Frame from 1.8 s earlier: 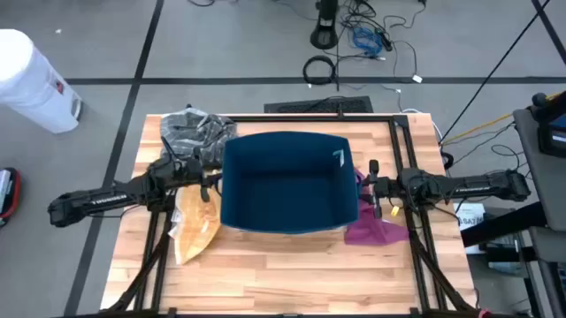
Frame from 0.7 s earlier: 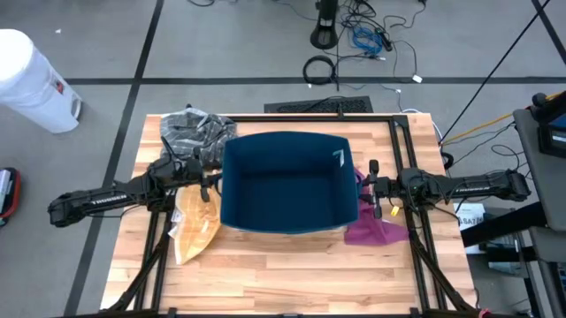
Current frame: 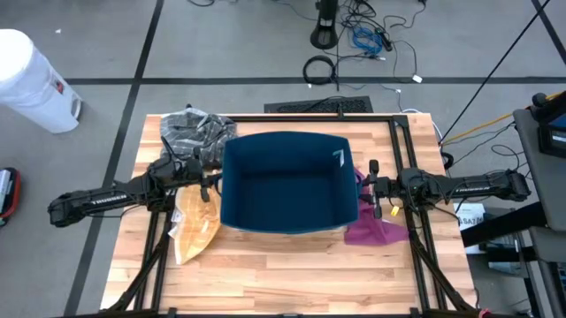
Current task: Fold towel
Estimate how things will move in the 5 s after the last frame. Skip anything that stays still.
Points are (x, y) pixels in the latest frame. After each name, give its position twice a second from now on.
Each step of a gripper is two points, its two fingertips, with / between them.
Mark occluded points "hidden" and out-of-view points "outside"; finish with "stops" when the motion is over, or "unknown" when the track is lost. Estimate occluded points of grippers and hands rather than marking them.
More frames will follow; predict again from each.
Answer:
robot's left gripper: (228, 166)/(230, 173) (228, 166)/(230, 173) (228, 166)/(230, 173) (228, 166)/(230, 173) (228, 166)/(230, 173) (228, 166)/(230, 173) (228, 166)/(230, 173) (228, 166)/(230, 172) (168, 137)/(169, 147) (189, 123)/(190, 132) (221, 167)/(220, 175)

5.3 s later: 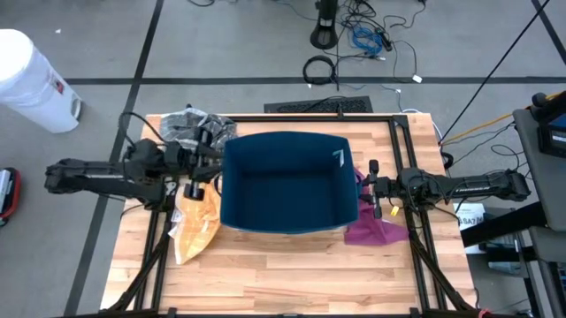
robot's left gripper: (227, 156)/(226, 166) (197, 130)/(198, 143) (217, 153)/(216, 162) (263, 183)/(260, 193) (206, 146)/(208, 159) (191, 127)/(194, 139) (211, 161)/(210, 172) (212, 164)/(211, 174) (212, 165)/(211, 175) stops
robot's right gripper: (347, 194)/(347, 187) (347, 194)/(347, 187) (347, 194)/(347, 187) (347, 194)/(347, 187) (347, 193)/(347, 187) (347, 194)/(347, 187) (347, 193)/(347, 186) (361, 178)/(360, 171) (351, 185)/(350, 179) (352, 186)/(352, 180) (377, 181)/(374, 173)

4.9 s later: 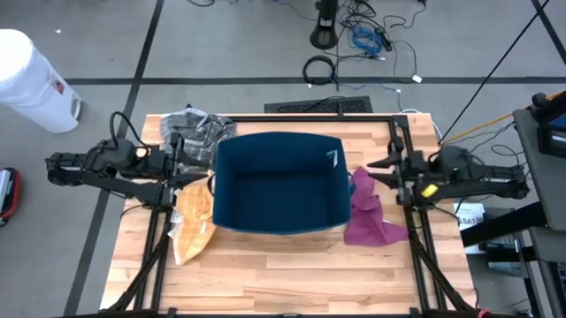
blue fabric bin: (282, 184) (282, 184) (282, 184) (283, 183) (283, 183) (283, 183) (283, 183) (282, 182) (286, 167) (294, 157) (302, 148)
robot's left gripper: (214, 166)/(213, 176) (210, 194)/(205, 203) (214, 223)/(210, 230) (221, 208)/(218, 217) (225, 197)/(222, 207) (224, 194)/(222, 203) (219, 164)/(222, 172) (223, 168)/(227, 174) (227, 150)/(232, 155) (238, 132)/(243, 137) (244, 126)/(248, 132)
robot's right gripper: (368, 174)/(367, 167) (380, 210)/(374, 203) (372, 237)/(366, 231) (364, 224)/(362, 217) (358, 211)/(360, 206) (350, 247)/(349, 241) (344, 260)/(341, 253) (331, 264)/(329, 256) (320, 237)/(321, 230) (321, 212)/(323, 206) (324, 215)/(326, 208)

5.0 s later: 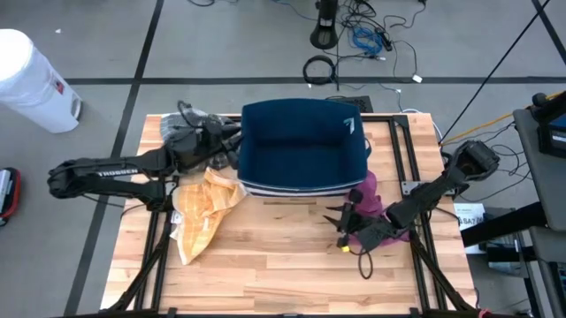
purple towel: (369, 215) (369, 215) (369, 215) (369, 215) (369, 215) (368, 221) (363, 236) (354, 238) (348, 241) stops
robot's left gripper: (244, 126)/(248, 132) (246, 143)/(248, 152) (256, 199)/(254, 209) (267, 215)/(265, 224) (267, 206)/(265, 215) (251, 184)/(251, 193) (252, 196)/(252, 205) (284, 228)/(283, 236) (296, 226)/(295, 234) (301, 233)/(299, 241) (300, 235)/(298, 242)
robot's right gripper: (324, 215)/(326, 208) (348, 217)/(350, 207) (369, 210)/(372, 199) (370, 213)/(373, 204) (369, 213)/(370, 207) (361, 217)/(361, 217) (362, 225)/(362, 225) (354, 253)/(354, 253) (335, 267)/(333, 258) (327, 273)/(325, 262) (312, 273)/(309, 263)

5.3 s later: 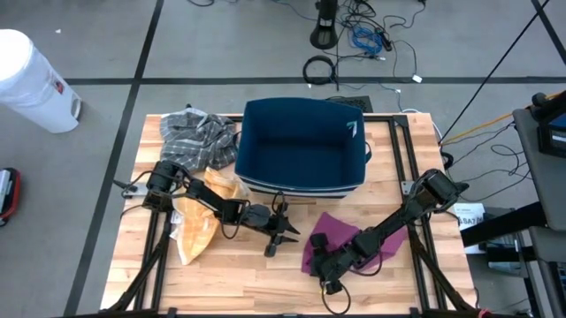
purple towel: (346, 245) (346, 248) (345, 251) (343, 248) (343, 245) (343, 244) (343, 244) (340, 244) (324, 232) (307, 217) (304, 228)
robot's left gripper: (300, 235)/(298, 242) (302, 234)/(300, 242) (306, 250)/(301, 258) (307, 250)/(300, 262) (313, 242)/(308, 254) (312, 238)/(309, 248) (312, 243)/(310, 247) (310, 241)/(310, 242) (285, 192)/(285, 192) (262, 191)/(262, 191) (254, 200)/(254, 200)
robot's right gripper: (310, 271)/(308, 262) (308, 270)/(308, 270) (320, 275)/(320, 275) (316, 260)/(316, 260) (317, 250)/(317, 250) (322, 246)/(322, 246) (323, 245)/(323, 245) (325, 247)/(325, 247) (333, 234)/(333, 234) (347, 223)/(347, 223) (342, 232)/(342, 231)

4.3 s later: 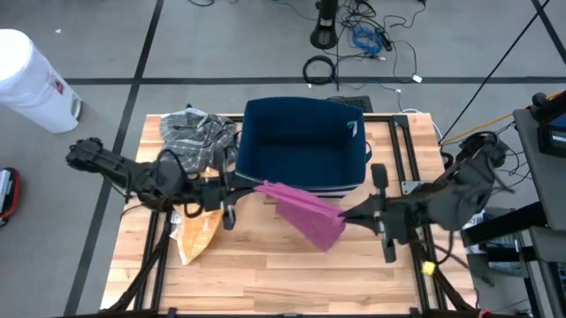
purple towel: (309, 213) (305, 224) (301, 235) (273, 240) (246, 230) (263, 226) (263, 226) (263, 226) (254, 235) (254, 225) (295, 205)
robot's left gripper: (264, 184)/(264, 184) (256, 195)/(256, 195) (248, 215)/(248, 215) (240, 215)/(240, 215) (257, 194)/(257, 194) (263, 208)/(263, 208) (243, 201)/(243, 201) (259, 199)/(259, 199) (228, 200)/(228, 200) (270, 192)/(270, 192) (290, 159)/(290, 159)
robot's right gripper: (343, 220)/(343, 220) (345, 225)/(345, 225) (339, 243)/(339, 243) (344, 250)/(344, 250) (328, 233)/(328, 233) (322, 246)/(320, 239) (331, 256)/(329, 250) (337, 261)/(335, 255) (341, 264)/(339, 258) (338, 265)/(337, 259) (316, 269)/(314, 264)

